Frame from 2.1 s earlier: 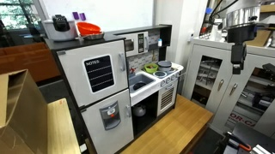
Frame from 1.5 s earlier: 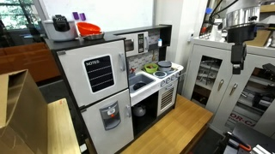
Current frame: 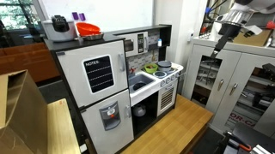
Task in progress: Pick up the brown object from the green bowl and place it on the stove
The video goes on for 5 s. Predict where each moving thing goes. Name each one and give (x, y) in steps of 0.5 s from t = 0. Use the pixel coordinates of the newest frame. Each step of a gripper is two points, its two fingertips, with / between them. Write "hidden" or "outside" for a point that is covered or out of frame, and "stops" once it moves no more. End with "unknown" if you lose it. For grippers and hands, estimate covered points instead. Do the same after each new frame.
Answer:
gripper: (215, 56)/(214, 58) (185, 53)/(181, 55) (182, 51)/(176, 55) (180, 52)/(174, 55) (169, 55)/(164, 60) (167, 54)/(161, 59) (164, 56)/(158, 60) (159, 57)/(152, 61) (157, 60)/(150, 63) (156, 62)/(149, 65) (155, 63)/(149, 66)

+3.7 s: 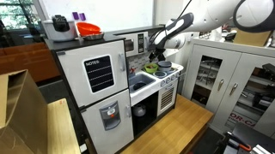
small brown toy food: (150, 67) (150, 67) (150, 67) (150, 67) (150, 67) (150, 67) (150, 67) (150, 67) (150, 65) (155, 64) (159, 65)
gripper: (158, 58)/(151, 62) (157, 61)/(150, 64) (156, 63)/(149, 65) (156, 64)/(149, 66) (156, 65)/(148, 67) (155, 66)/(150, 68) (153, 67)/(151, 67) (152, 66)/(150, 67) (152, 64)/(150, 65) (156, 62)/(154, 63) (163, 64)/(161, 64)

